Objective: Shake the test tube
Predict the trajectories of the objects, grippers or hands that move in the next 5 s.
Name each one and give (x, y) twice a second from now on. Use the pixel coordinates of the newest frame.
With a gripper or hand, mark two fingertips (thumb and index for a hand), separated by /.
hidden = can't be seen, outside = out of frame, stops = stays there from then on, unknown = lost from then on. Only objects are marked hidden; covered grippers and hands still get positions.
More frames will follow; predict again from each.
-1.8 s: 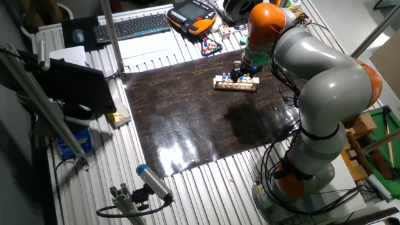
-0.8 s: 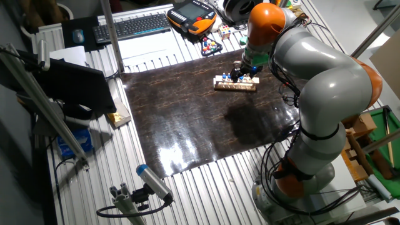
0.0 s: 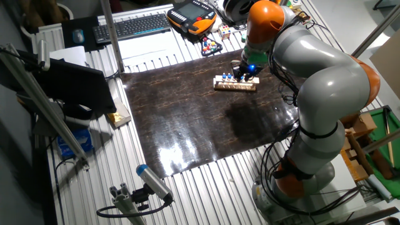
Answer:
gripper: (237, 80)/(244, 80) (240, 80)/(240, 80) (241, 80)/(241, 80) (240, 80)/(240, 80) (239, 79)/(239, 79) (238, 79)/(238, 79) (240, 77)/(240, 77) (238, 77)/(238, 77) stops

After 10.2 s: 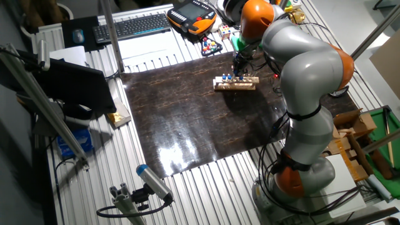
blue-capped test tube: (234, 77) (235, 76) (234, 75) (230, 76) (226, 77) (232, 74) (235, 73) (232, 74) (230, 75) (232, 74) (236, 73)
gripper: (234, 71)/(235, 74) (235, 69)/(237, 72) (235, 69)/(237, 72) (227, 71)/(230, 73) (223, 74)/(226, 76) (231, 70)/(234, 72) (232, 70)/(236, 71) (228, 71)/(232, 72) (228, 71)/(231, 73) (230, 70)/(234, 71) (232, 70)/(236, 70)

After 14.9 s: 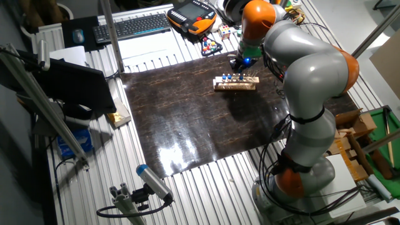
human hand: outside outside outside outside outside outside outside outside outside (159, 4)/(159, 9) (157, 12)/(156, 19)

